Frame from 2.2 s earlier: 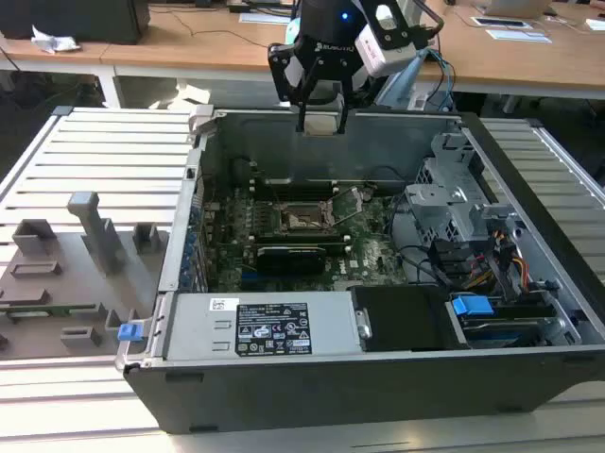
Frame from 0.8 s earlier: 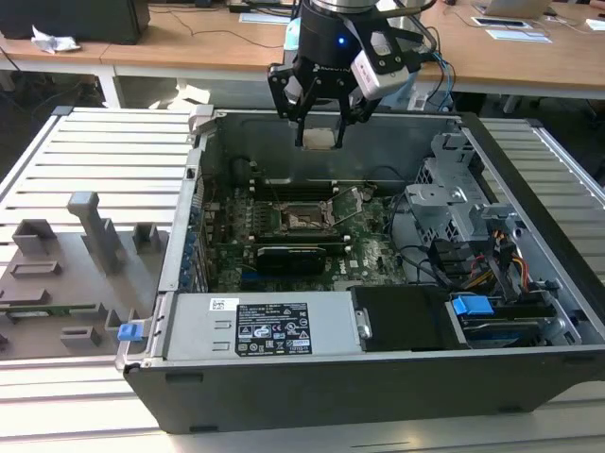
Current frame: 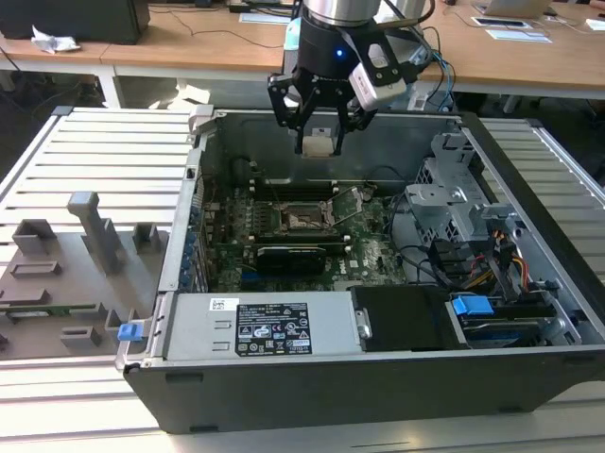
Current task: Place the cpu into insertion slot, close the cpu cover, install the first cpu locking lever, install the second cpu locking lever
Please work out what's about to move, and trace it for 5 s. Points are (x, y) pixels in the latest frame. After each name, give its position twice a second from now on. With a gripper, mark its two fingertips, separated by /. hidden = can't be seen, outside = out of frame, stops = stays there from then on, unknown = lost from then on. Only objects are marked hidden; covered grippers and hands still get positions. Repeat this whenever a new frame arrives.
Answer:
silver CPU chip: (318, 146) (317, 150) (317, 154) (316, 157) (316, 162) (316, 166) (316, 168) (316, 170) stops
black two-finger gripper: (298, 153)/(337, 155) (297, 157)/(337, 158) (297, 160)/(336, 162) (297, 164)/(336, 165) (297, 168)/(335, 169) (297, 172)/(335, 174) (297, 174)/(335, 175) (297, 176)/(335, 177) stops

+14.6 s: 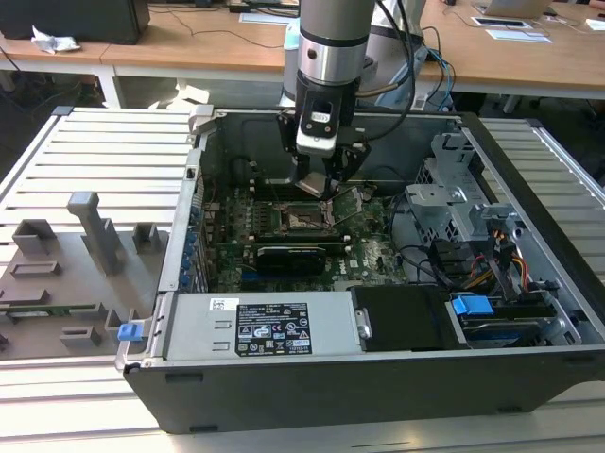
black two-finger gripper: (300, 180)/(327, 197) (301, 180)/(327, 198) (302, 180)/(326, 199) (303, 180)/(326, 199) (304, 180)/(326, 199) (306, 180)/(326, 200) (307, 180)/(325, 200) (309, 181)/(324, 200) stops

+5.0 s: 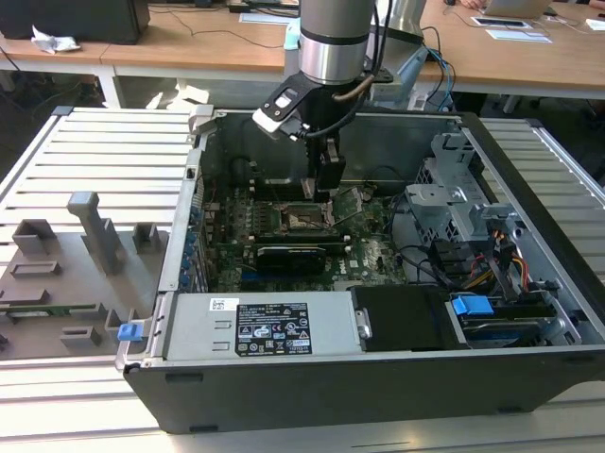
black two-finger gripper: (313, 181)/(321, 201) (315, 181)/(320, 202) (316, 182)/(319, 202) (318, 182)/(318, 203) (320, 183)/(317, 203) (321, 183)/(315, 203) (322, 184)/(314, 203) stops

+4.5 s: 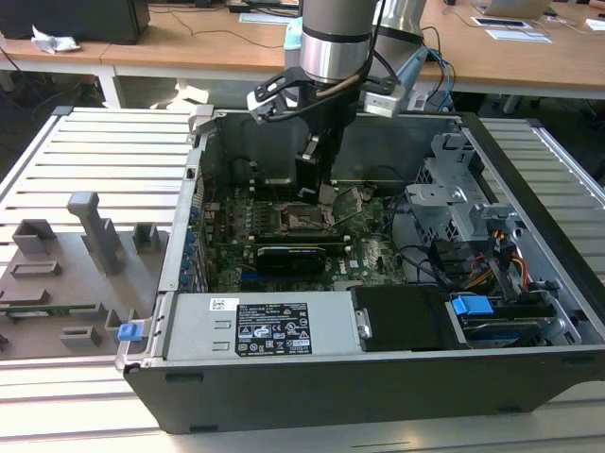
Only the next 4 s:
black two-finger gripper: (326, 186)/(310, 203) (326, 186)/(310, 203) (326, 186)/(311, 203) (326, 186)/(311, 204) (325, 186)/(313, 204) (322, 185)/(316, 205) (320, 184)/(320, 205) (318, 184)/(323, 204) (316, 184)/(326, 204)

